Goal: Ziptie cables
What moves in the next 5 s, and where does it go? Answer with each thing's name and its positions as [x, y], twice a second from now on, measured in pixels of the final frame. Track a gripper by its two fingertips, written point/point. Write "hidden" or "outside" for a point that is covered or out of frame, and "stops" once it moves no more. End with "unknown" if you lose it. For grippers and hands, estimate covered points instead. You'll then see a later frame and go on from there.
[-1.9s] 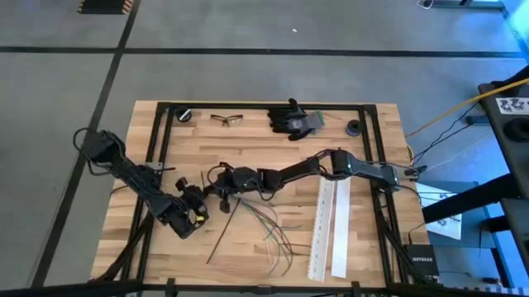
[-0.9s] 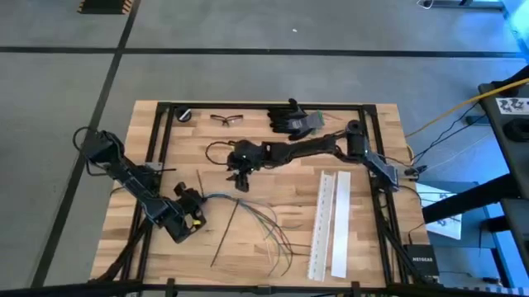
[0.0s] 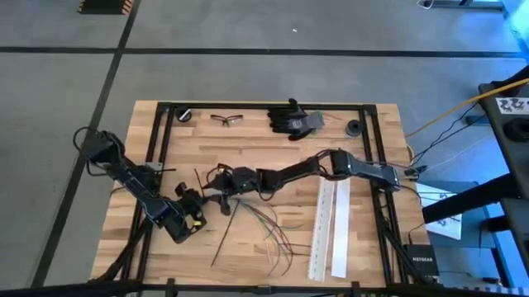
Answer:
bundle of coloured cables: [260, 221] [260, 221] [260, 222] [261, 222] [261, 222] [261, 221] [261, 223] [261, 225] [261, 228] [263, 230] [264, 231]
black zip tie: [225, 232] [225, 231] [224, 229] [223, 228] [223, 228] [227, 230] [226, 234] [224, 237] [224, 240] [228, 240] [231, 242]
black zip tie: [200, 186] [201, 188] [199, 189] [197, 189] [199, 182] [199, 181] [198, 185] [197, 188] [197, 191] [199, 193] [202, 196]
right gripper: [203, 187]/[204, 199] [203, 191]/[204, 195] [203, 191]/[204, 194] [203, 191]/[203, 194] [203, 189]/[204, 192] [200, 181]/[200, 183] [200, 184]/[200, 189] [200, 188]/[199, 196] [200, 191]/[200, 202] [200, 191]/[202, 201] [205, 184]/[207, 191]

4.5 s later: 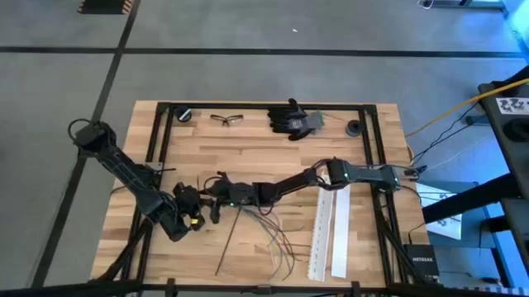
black zip tie: [228, 240] [231, 242] [234, 244] stops
black zip tie: [198, 193] [202, 196] [205, 199] [206, 201] [205, 203] [204, 204] [208, 202] [209, 196] [210, 204] [211, 212] [216, 223]
left gripper: [204, 200]/[206, 203] [206, 205]/[208, 207] [208, 209]/[210, 211] [209, 210]/[211, 213] [209, 210]/[211, 213] [209, 210]/[211, 213] [212, 210]/[214, 212] [215, 210]/[217, 213] [214, 212]/[216, 215] [214, 214]/[215, 217] [216, 213]/[218, 219]
right gripper: [199, 191]/[202, 202] [204, 185]/[206, 192] [210, 178]/[211, 182] [209, 181]/[211, 184] [205, 189]/[207, 192] [202, 197]/[203, 201] [204, 188]/[206, 191] [206, 154]/[208, 166] [211, 176]/[212, 185] [216, 197]/[217, 203] [220, 210]/[220, 214]

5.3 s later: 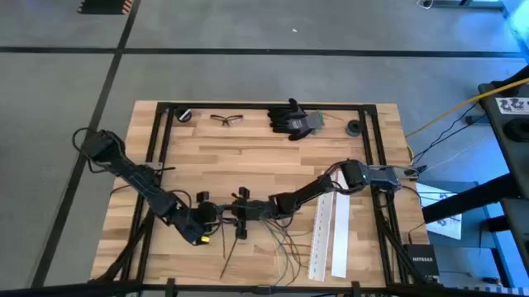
black zip tie: [223, 233] [231, 237] [232, 233] [234, 217] [227, 206] [225, 204] [224, 197] [223, 191] [222, 188] [221, 188] [220, 178]
left gripper: [221, 209]/[223, 220] [223, 210]/[225, 220] [229, 210]/[231, 217] [231, 211]/[232, 214] [231, 200]/[232, 203] [231, 198]/[232, 201] [226, 188]/[226, 190] [222, 181]/[222, 183] [222, 181]/[222, 183] [221, 181]/[221, 183] [219, 172]/[219, 174]
right gripper: [221, 210]/[221, 214] [221, 210]/[221, 214] [226, 198]/[226, 211] [238, 192]/[237, 205] [241, 199]/[240, 209] [225, 204]/[224, 213] [221, 204]/[221, 209] [220, 198]/[218, 203] [217, 187]/[212, 196] [214, 191]/[213, 195] [213, 192]/[213, 195]

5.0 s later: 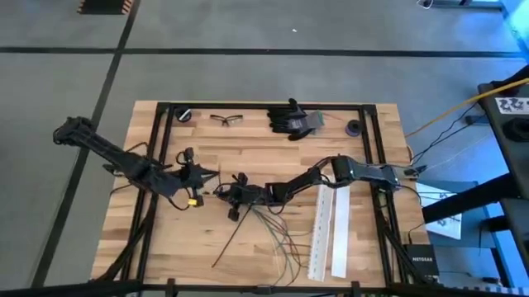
left gripper: [219, 172]/[219, 174] [216, 171]/[216, 175] [205, 177]/[207, 186] [206, 189]/[211, 198] [210, 193]/[214, 200] [212, 190]/[217, 196] [212, 190]/[217, 196] [212, 190]/[217, 196] [213, 189]/[216, 196] [214, 188]/[217, 195] [220, 189]/[222, 195]

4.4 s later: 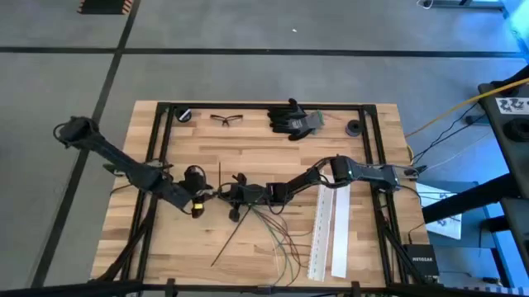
black zip tie: [220, 179] [221, 182] [221, 186] [220, 187] [218, 187] [215, 185] [211, 182] [209, 185] [208, 199] [208, 212] [217, 222]
left gripper: [213, 187]/[216, 196] [219, 188]/[221, 195] [225, 190]/[226, 195] [225, 188]/[226, 192] [222, 183]/[222, 186] [218, 177]/[218, 179] [213, 169]/[213, 172] [209, 169]/[210, 172] [206, 179]/[209, 184] [204, 186]/[208, 194] [211, 185]/[213, 194]
right gripper: [212, 192]/[212, 195] [213, 192]/[213, 195] [213, 192]/[213, 195] [215, 189]/[214, 197] [213, 190]/[213, 195] [212, 190]/[212, 194] [212, 190]/[212, 193] [215, 189]/[214, 193] [224, 188]/[219, 193] [233, 184]/[227, 194] [240, 176]/[240, 199]

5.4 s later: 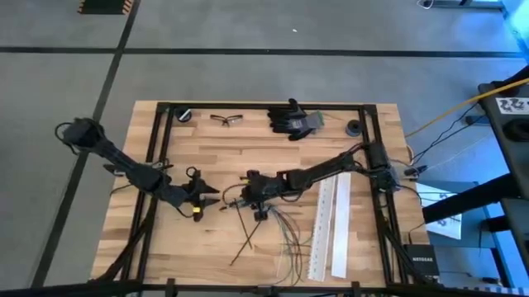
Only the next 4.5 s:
black zip tie: [243, 224] [243, 223] [239, 222] [234, 224] [231, 223] [231, 223] [233, 216] [234, 207] [234, 199] [234, 190]
left gripper: [220, 191]/[220, 200] [233, 195]/[231, 205] [234, 197]/[234, 205] [233, 198]/[233, 204] [230, 199]/[230, 203] [229, 200]/[229, 203] [229, 200]/[229, 203] [230, 198]/[231, 202] [232, 197]/[233, 200] [234, 196]/[236, 198]
right gripper: [241, 178]/[240, 201] [240, 202]/[245, 214] [236, 202]/[240, 213] [238, 196]/[239, 212] [233, 200]/[235, 214] [229, 203]/[229, 214] [228, 206]/[229, 211] [229, 201]/[230, 205] [230, 194]/[231, 198] [231, 186]/[231, 191]

